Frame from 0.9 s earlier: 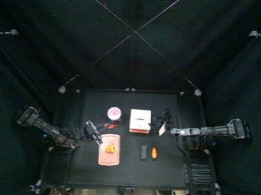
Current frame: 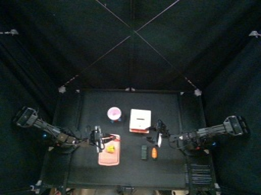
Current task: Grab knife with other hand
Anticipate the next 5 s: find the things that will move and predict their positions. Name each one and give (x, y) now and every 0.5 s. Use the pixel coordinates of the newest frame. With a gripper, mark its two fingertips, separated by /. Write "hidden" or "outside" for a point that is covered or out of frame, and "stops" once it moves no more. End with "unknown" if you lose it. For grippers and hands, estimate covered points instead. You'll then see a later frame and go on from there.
red knife: (113, 137) (116, 137) (119, 138) stops
robot's right gripper: (145, 138)/(147, 129) (135, 144)/(136, 134) (129, 145)/(130, 135) (128, 143)/(130, 133) (128, 141)/(130, 134) (130, 124)/(136, 119) (135, 122)/(142, 117) (134, 132)/(138, 125) (132, 140)/(133, 131) (131, 142)/(131, 133) (126, 145)/(126, 136)

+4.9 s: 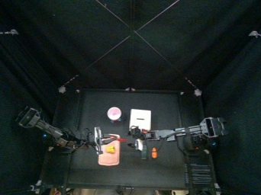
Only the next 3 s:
red knife: (119, 139) (119, 138) (119, 137) (120, 138) (123, 139) (126, 139) (124, 138)
robot's right gripper: (127, 145)/(127, 135) (123, 146)/(123, 136) (123, 146)/(123, 137) (124, 144)/(124, 138) (130, 141)/(130, 140) (135, 139)/(135, 138) (135, 139)/(135, 138)

